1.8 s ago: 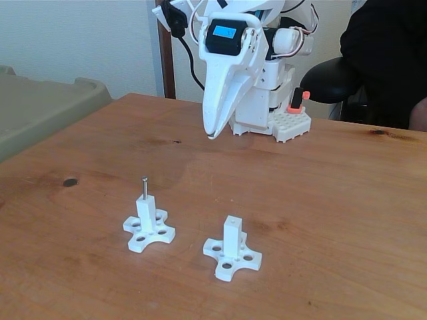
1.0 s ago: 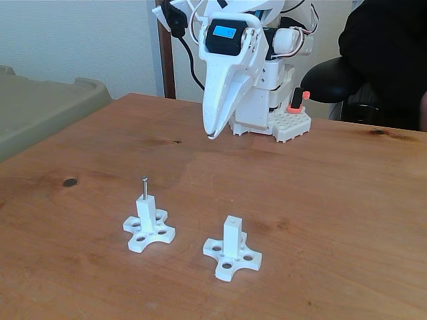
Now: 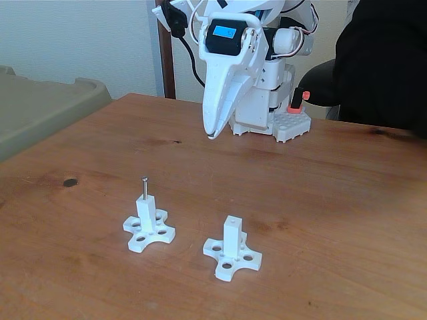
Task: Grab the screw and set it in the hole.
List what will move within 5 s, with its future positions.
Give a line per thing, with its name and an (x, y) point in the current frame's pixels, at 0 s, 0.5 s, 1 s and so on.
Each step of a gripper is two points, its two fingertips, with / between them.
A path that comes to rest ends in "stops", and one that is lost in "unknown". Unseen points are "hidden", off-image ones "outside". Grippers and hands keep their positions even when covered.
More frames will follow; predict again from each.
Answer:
gripper: (213, 137)/(213, 137) (214, 137)/(214, 137) (214, 137)/(214, 137) (214, 136)/(214, 136) (210, 101)/(210, 101) (192, 113)/(192, 113) (155, 128)/(154, 128) (148, 143)/(141, 144) (148, 150)/(139, 153) (147, 162)/(134, 167) (156, 167)/(143, 173)

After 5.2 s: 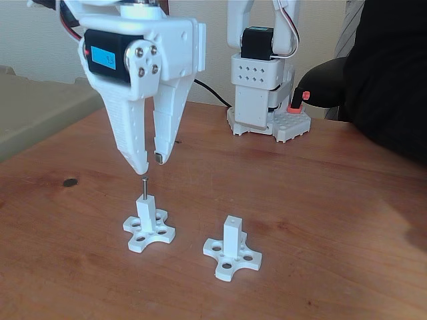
gripper: (156, 167)/(143, 173) (154, 170)/(139, 177) (147, 174)/(132, 181) (147, 174)/(131, 181) (148, 174)/(133, 182) (148, 174)/(133, 182) (148, 174)/(133, 182) (150, 179)/(135, 187) (149, 184)/(135, 193) (148, 186)/(134, 195) (148, 191)/(133, 200)

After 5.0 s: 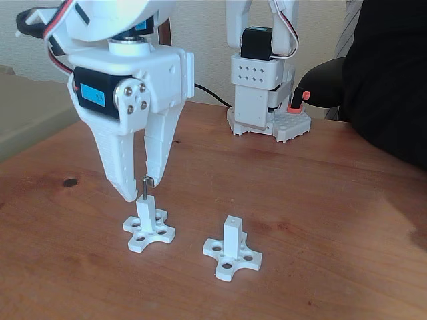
silver screw: (145, 190) (145, 190) (145, 190) (145, 190) (145, 190) (145, 190) (145, 190) (145, 190) (139, 183) (142, 176) (176, 178)
gripper: (148, 191)/(133, 200) (147, 191)/(136, 198) (147, 190)/(141, 194) (144, 191)/(141, 193) (143, 192)/(142, 193) (143, 192)/(142, 193) (143, 192)/(142, 193) (143, 192)/(142, 193) (139, 183)/(137, 184) (141, 176)/(140, 176) (165, 171)/(163, 172)

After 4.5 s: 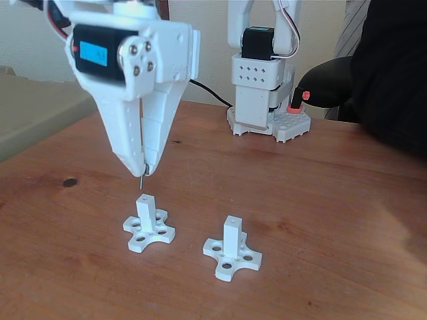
silver screw: (142, 176) (176, 178) (211, 181) (223, 186) (230, 192) (237, 197) (236, 205) (236, 206) (235, 208) (231, 209) (231, 209)
gripper: (141, 176)/(140, 176) (165, 171)/(163, 172) (212, 177)/(211, 178) (223, 185)/(222, 186) (238, 191)/(238, 192) (239, 195)/(238, 196) (238, 204)/(238, 205) (238, 204)/(238, 205) (239, 206)/(238, 207) (233, 208)/(232, 209) (233, 208)/(232, 209)

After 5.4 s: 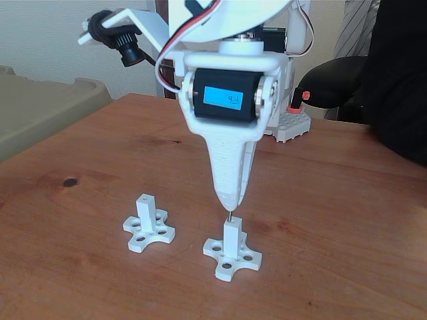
gripper: (233, 209)/(232, 210) (235, 209)/(234, 210) (238, 211)/(237, 212) (237, 214)/(237, 215) (237, 214)/(236, 216) (236, 217)/(234, 221) (236, 213)/(233, 220) (236, 212)/(231, 223) (235, 203)/(226, 222) (222, 187)/(206, 208) (185, 149)/(163, 156)

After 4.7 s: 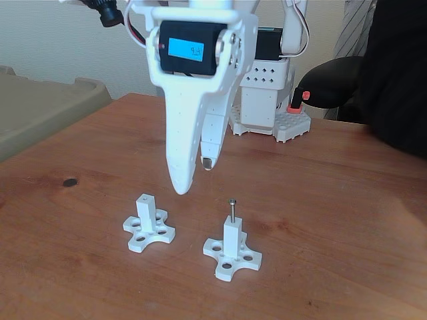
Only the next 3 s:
gripper: (208, 176)/(189, 193) (190, 134)/(173, 137) (211, 111)/(210, 111) (217, 127)/(217, 127) (213, 143)/(213, 143) (214, 143)/(214, 143) (210, 142)/(210, 142)

